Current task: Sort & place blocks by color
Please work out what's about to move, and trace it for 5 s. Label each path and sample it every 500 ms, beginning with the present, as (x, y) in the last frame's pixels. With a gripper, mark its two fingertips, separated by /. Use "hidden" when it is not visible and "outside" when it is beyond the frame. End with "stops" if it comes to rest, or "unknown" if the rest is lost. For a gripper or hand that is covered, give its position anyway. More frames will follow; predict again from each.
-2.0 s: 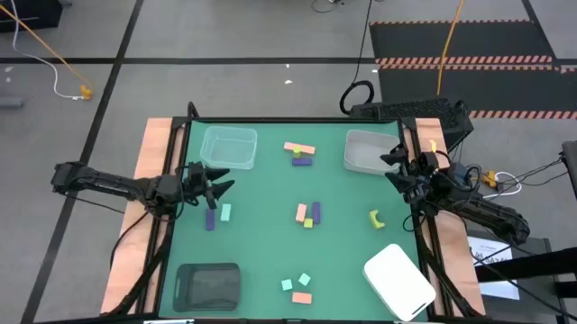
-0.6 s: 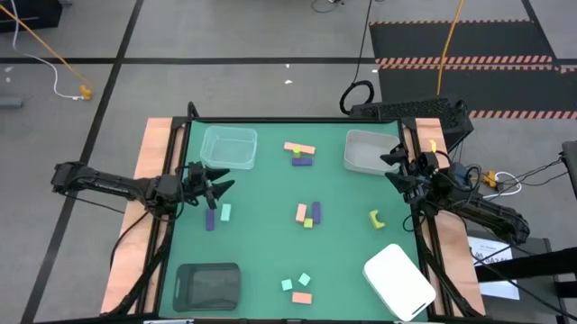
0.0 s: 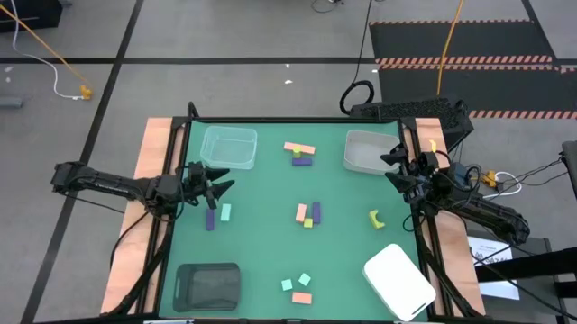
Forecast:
robot's left gripper: (230, 171)/(235, 182) (230, 171)/(235, 182) (230, 171)/(235, 182) (230, 170)/(234, 180) (230, 167)/(231, 177) (231, 163)/(233, 174) (253, 176)/(255, 189) (256, 191)/(265, 201) (229, 203)/(242, 210) (218, 206)/(232, 212) (222, 209)/(232, 213)

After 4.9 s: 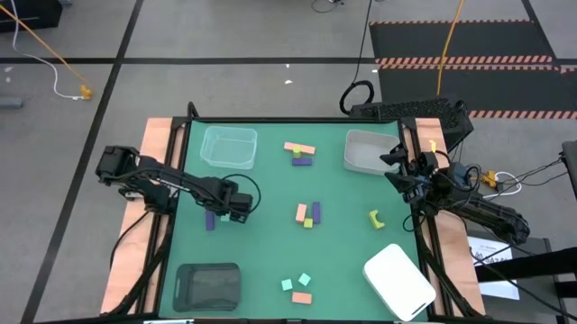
light blue rectangular block: (225, 212) (236, 207) (270, 172) (277, 161) (267, 157) (256, 151) (246, 147) stops
robot's left gripper: (221, 208)/(233, 213) (235, 207)/(240, 210) (278, 161)/(280, 165) (278, 154)/(279, 160) (262, 137)/(266, 141) (234, 139)/(240, 140) (232, 144)/(248, 145) (260, 161)/(269, 162) (223, 208)/(233, 210) (202, 215)/(212, 216) (207, 221)/(217, 220)
robot's right gripper: (384, 173)/(379, 158) (384, 173)/(379, 158) (383, 173)/(379, 158) (383, 173)/(380, 157) (389, 171)/(385, 156) (395, 150)/(387, 143) (391, 151)/(383, 145) (391, 151)/(383, 145) (390, 151)/(383, 145) (383, 153)/(377, 148) (382, 156)/(376, 150)

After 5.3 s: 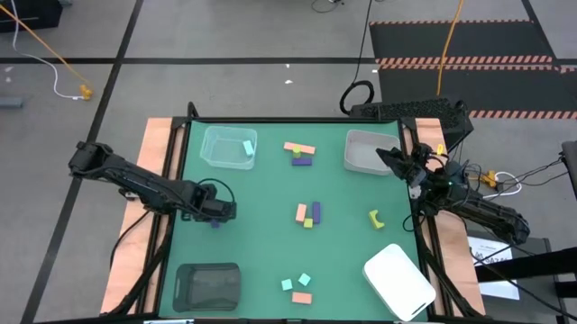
purple block: (214, 218) (213, 217) (215, 218) (236, 206) (272, 176) (275, 179) (273, 226) (226, 292) (205, 305) (207, 298) (212, 290)
robot's left gripper: (213, 217)/(223, 216) (208, 215)/(218, 214) (211, 216)/(221, 216) (257, 208)/(261, 209) (265, 167)/(265, 173) (277, 175)/(277, 180) (281, 222)/(280, 225) (221, 304)/(222, 306) (202, 304)/(204, 307) (201, 295)/(210, 302) (236, 295)/(239, 297)
robot's right gripper: (382, 158)/(375, 152) (380, 158)/(374, 153) (379, 159)/(373, 153) (379, 159)/(373, 153) (379, 158)/(373, 154) (390, 151)/(381, 146) (392, 146)/(383, 142) (374, 152)/(365, 148) (361, 160)/(355, 155) stops

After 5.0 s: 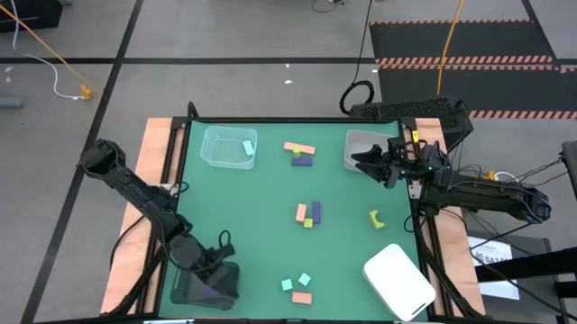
robot's left gripper: (236, 295)/(239, 297) (271, 251)/(268, 255) (290, 194)/(291, 206) (289, 140)/(296, 152) (301, 146)/(307, 157) (302, 144)/(308, 155) (293, 144)/(300, 153) (292, 141)/(299, 149) (293, 145)/(299, 154) (293, 145)/(298, 154) (293, 148)/(298, 158)
robot's right gripper: (358, 162)/(353, 154) (358, 162)/(353, 154) (358, 162)/(353, 154) (358, 162)/(353, 154) (360, 152)/(356, 145) (360, 142)/(358, 137) (361, 139)/(360, 133) (349, 143)/(350, 138) stops

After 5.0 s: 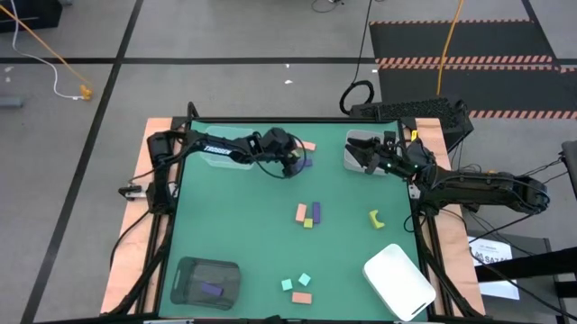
yellow arch block: (293, 152) (291, 152) (289, 152) (289, 152) (289, 154) (302, 151) (324, 145) (334, 145) stops
robot's left gripper: (293, 148)/(298, 158) (295, 149)/(299, 159) (282, 143)/(292, 142) (279, 150)/(289, 146) (283, 155)/(292, 151) (288, 156)/(294, 154) (324, 136)/(328, 138) (335, 140)/(338, 146) stops
robot's right gripper: (347, 143)/(349, 138) (347, 143)/(349, 138) (347, 144)/(349, 138) (347, 144)/(349, 138) (347, 144)/(349, 138) (348, 141)/(350, 135) (345, 147)/(349, 138) (343, 156)/(344, 147) (338, 156)/(340, 146) (327, 150)/(329, 140) (326, 149)/(327, 145)

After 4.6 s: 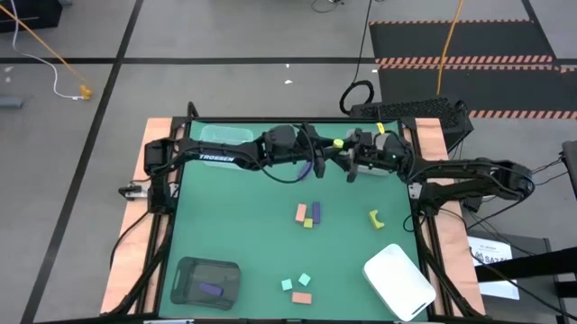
yellow arch block: (337, 149) (336, 149) (347, 141) (358, 132) (361, 138) (370, 145) (364, 147) (374, 157) stops
robot's left gripper: (337, 143)/(340, 149) (336, 141)/(340, 150) (333, 134)/(341, 148) (328, 144)/(336, 155) (330, 143)/(337, 152) (329, 145)/(336, 154) (307, 154)/(317, 163) (301, 160)/(311, 167) (297, 166)/(307, 173) (299, 171)/(303, 174) (318, 153)/(322, 156)
robot's right gripper: (326, 150)/(328, 141) (326, 150)/(327, 146) (338, 145)/(340, 141) (350, 129)/(353, 125) (351, 138)/(354, 134) (364, 149)/(368, 147) (361, 150)/(374, 144) stops

